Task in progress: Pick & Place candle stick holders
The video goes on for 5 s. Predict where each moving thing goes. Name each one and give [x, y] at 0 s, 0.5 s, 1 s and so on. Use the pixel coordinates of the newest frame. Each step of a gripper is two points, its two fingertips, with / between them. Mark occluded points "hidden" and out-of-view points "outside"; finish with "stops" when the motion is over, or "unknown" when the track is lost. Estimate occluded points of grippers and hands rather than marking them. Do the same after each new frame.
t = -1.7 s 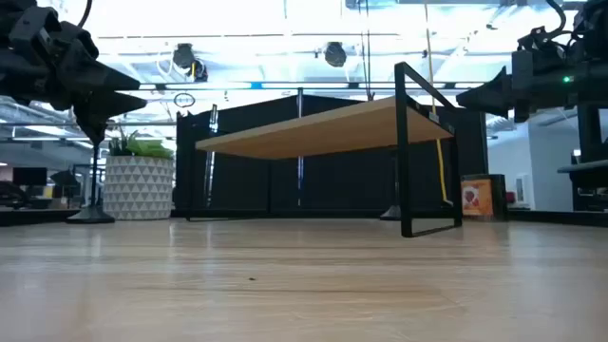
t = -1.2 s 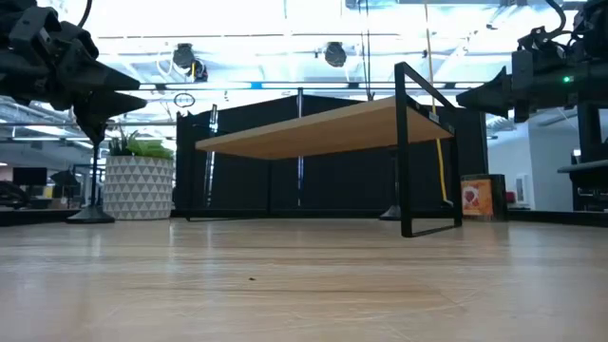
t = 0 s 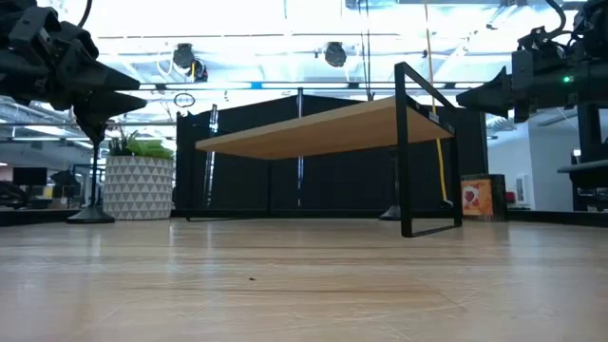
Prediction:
robot's left gripper: [148, 105]/[140, 88] [148, 105]/[140, 88] [148, 105]/[140, 88] [149, 103]/[143, 87] [153, 65]/[147, 40] [148, 18]/outside [164, 56]/[174, 38] [114, 71]/[133, 69] [122, 83]/[139, 83] [104, 104]/[119, 109] [90, 113]/[106, 119]

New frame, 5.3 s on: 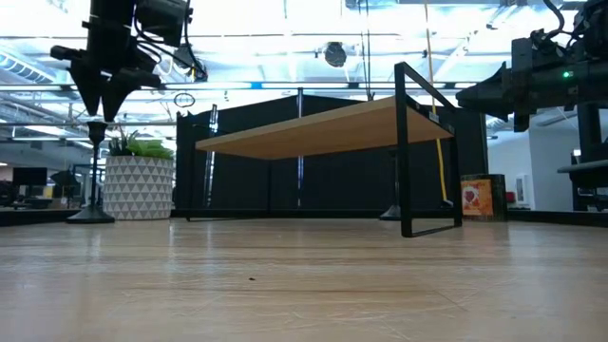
black candlestick holder: [93, 175] [93, 175] [92, 175] [93, 175] [128, 129] [164, 83] [236, 21] [320, 6] [339, 13] stops
robot's left gripper: [88, 113]/[104, 120] [94, 120]/[109, 126] [92, 134]/[107, 140] [105, 140]/[106, 140] [105, 134]/[107, 135] [141, 69]/[142, 68] outside outside outside outside outside
robot's right gripper: [457, 99]/[459, 104] [457, 99]/[459, 104] [457, 99]/[459, 104] [457, 99]/[459, 104] [457, 92]/[459, 100] [465, 27]/[461, 38] outside/[412, 2] outside outside outside outside

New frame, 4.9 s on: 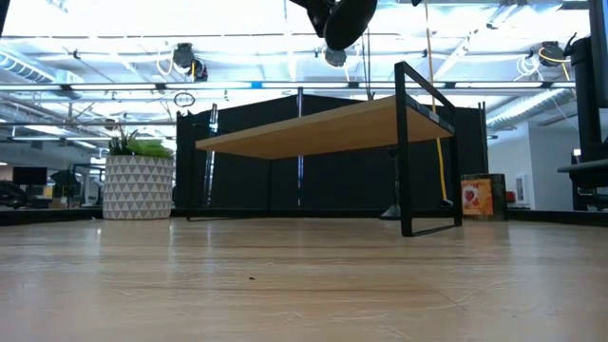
black candlestick holder: [340, 15] [353, 19] [350, 21] [343, 28] [338, 32] [335, 33] [343, 34] [386, 40] [400, 55] [401, 64] [400, 69]
robot's left gripper: outside outside outside outside outside outside outside [225, 3]/outside outside stops
robot's right gripper: outside outside/[287, 3] outside/[291, 4] outside/[292, 1] [289, 8]/[289, 9] [288, 17]/[288, 17] [315, 14]/[315, 15] [368, 25]/[368, 25] [386, 47]/[386, 47] [388, 56]/[388, 57] [388, 61]/[388, 62]

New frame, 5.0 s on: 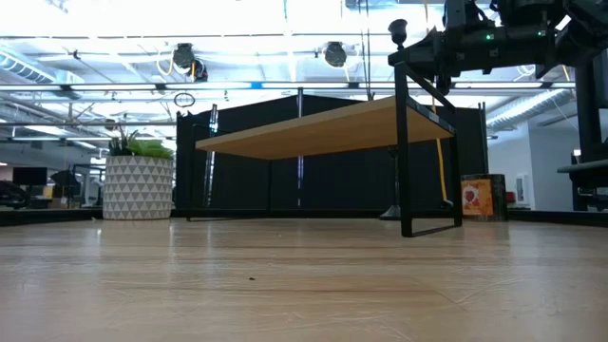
robot's left gripper: [240, 0]/outside [240, 0]/outside [240, 0]/outside outside outside outside outside [278, 4]/outside [237, 21]/outside [230, 25]/outside [230, 25]/outside
robot's right gripper: [388, 61]/[388, 62] [388, 64]/[388, 65] [388, 63]/[389, 73] [400, 62]/[401, 76] [422, 65]/[426, 75] [417, 75]/[426, 85] [400, 79]/[410, 87] [389, 97]/[399, 107] [395, 112]/[405, 122] [396, 125]/[408, 133] [392, 139]/[404, 147]

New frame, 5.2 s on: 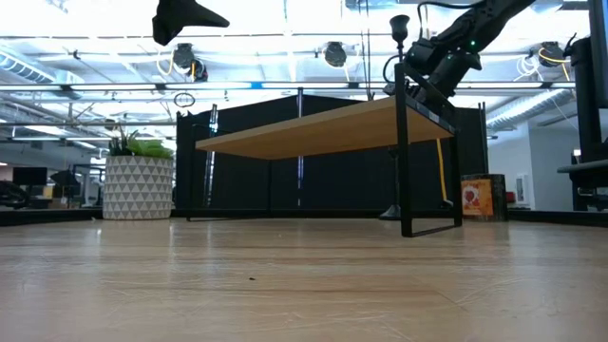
black candlestick holder: [396, 182] [396, 182] [396, 182] [398, 180] [398, 176] [400, 170] [404, 160] [400, 126] [370, 40] [338, 17] [306, 11]
robot's left gripper: [230, 25]/outside [230, 25]/outside [230, 26]/outside [230, 25]/outside [230, 25]/outside [230, 25]/outside [230, 25]/outside [230, 25]/outside [237, 16]/outside outside outside
robot's right gripper: [393, 142]/[404, 149] [398, 149]/[405, 153] [400, 150]/[400, 150] [403, 143]/[403, 143] [403, 140]/[404, 141] [409, 140]/[409, 140] [418, 120]/[418, 120] [413, 90]/[413, 90] outside outside outside

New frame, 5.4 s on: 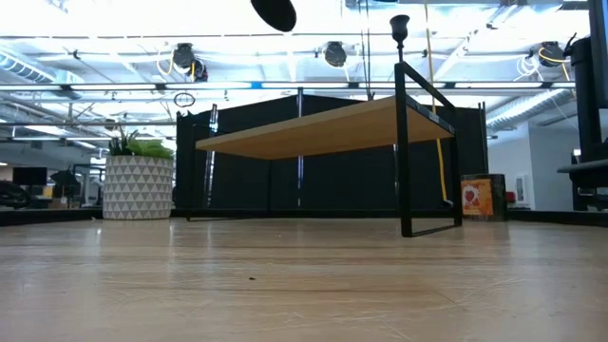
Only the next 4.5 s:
black candlestick holder: [281, 7] [284, 6] [284, 8] [279, 3] [288, 5] [287, 10] [334, 7] [357, 21] [364, 37] [369, 49]
robot's left gripper: outside outside outside outside outside outside outside [364, 3]/[365, 2] [371, 16]/[372, 15] [375, 31]/[376, 30]

